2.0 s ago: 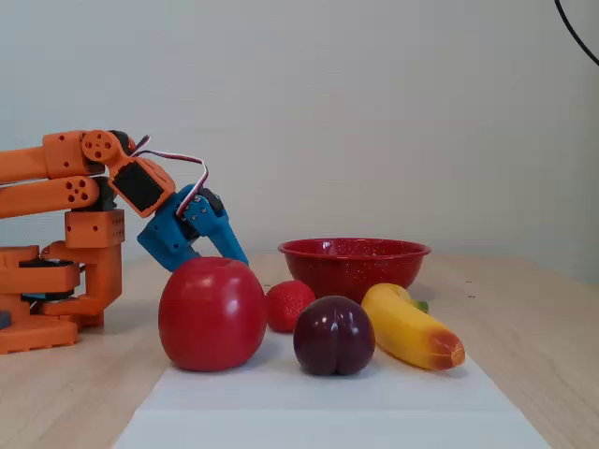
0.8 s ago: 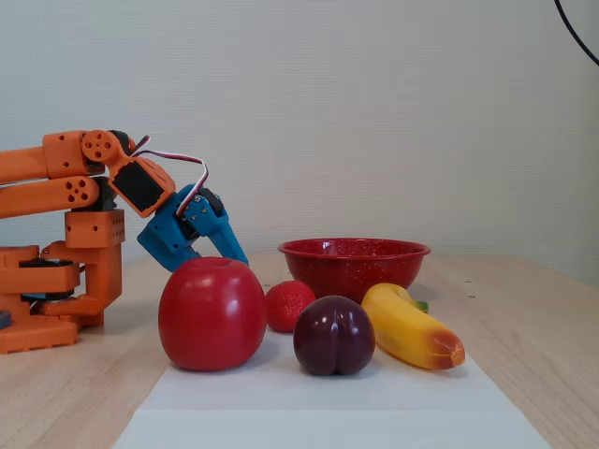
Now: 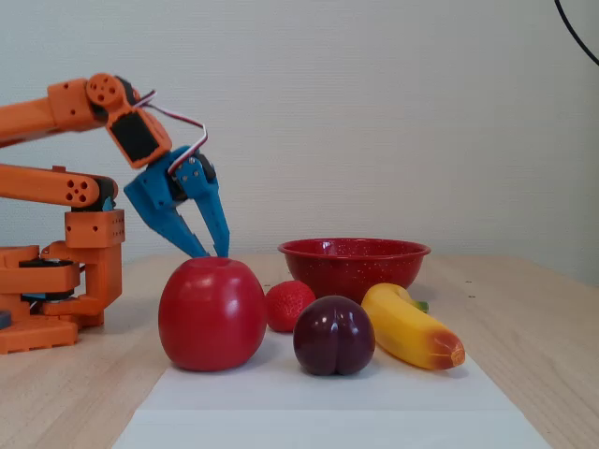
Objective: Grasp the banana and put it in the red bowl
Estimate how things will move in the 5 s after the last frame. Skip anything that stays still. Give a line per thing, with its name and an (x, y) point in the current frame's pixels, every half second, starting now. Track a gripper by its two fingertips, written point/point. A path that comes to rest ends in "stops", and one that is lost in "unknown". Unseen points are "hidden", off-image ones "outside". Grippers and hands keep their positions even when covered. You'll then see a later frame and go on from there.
yellow banana: (410, 327) (410, 327) (410, 327) (410, 327) (410, 327) (410, 327) (410, 327) (409, 327) (405, 327) (405, 311) (423, 236)
blue gripper: (214, 265)/(225, 258) (212, 223)/(220, 218) (244, 210)/(263, 208) (286, 243)/(337, 226) (329, 275)/(411, 245) (361, 306)/(471, 267) (355, 326)/(467, 300) (354, 333)/(447, 321) (354, 332)/(417, 327) (358, 319)/(418, 310) (379, 259)/(437, 232)

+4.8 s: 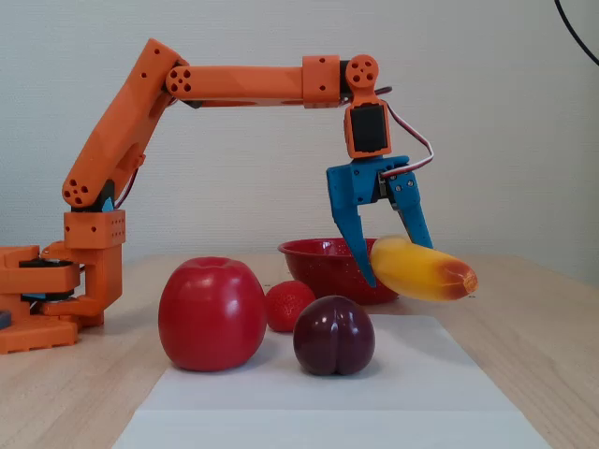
yellow banana: (419, 269) (429, 186) (397, 167) (376, 181) (377, 229) (359, 243) (358, 244) (360, 243) (359, 243) (361, 243) (364, 243)
blue gripper: (373, 286)/(435, 268) (388, 217)/(441, 178) (360, 198)/(402, 161) (340, 209)/(375, 178) (326, 245)/(370, 216) (319, 230)/(349, 216) (313, 194)/(328, 186) (296, 169)/(302, 162) (277, 185)/(282, 178) (279, 232)/(283, 224) (286, 250)/(288, 242)

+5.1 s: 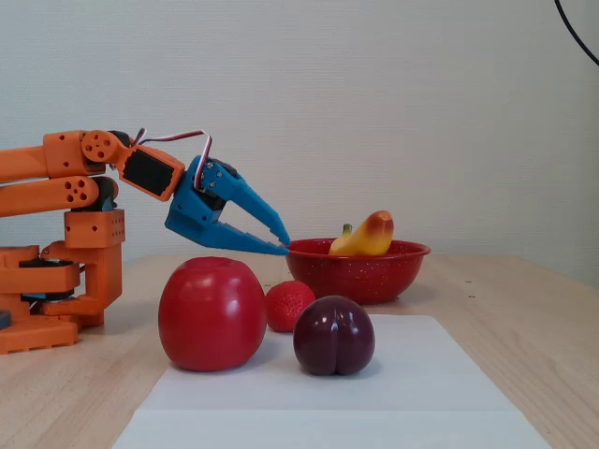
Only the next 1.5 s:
blue gripper: (287, 253)/(289, 244) (251, 294)/(258, 285) stops

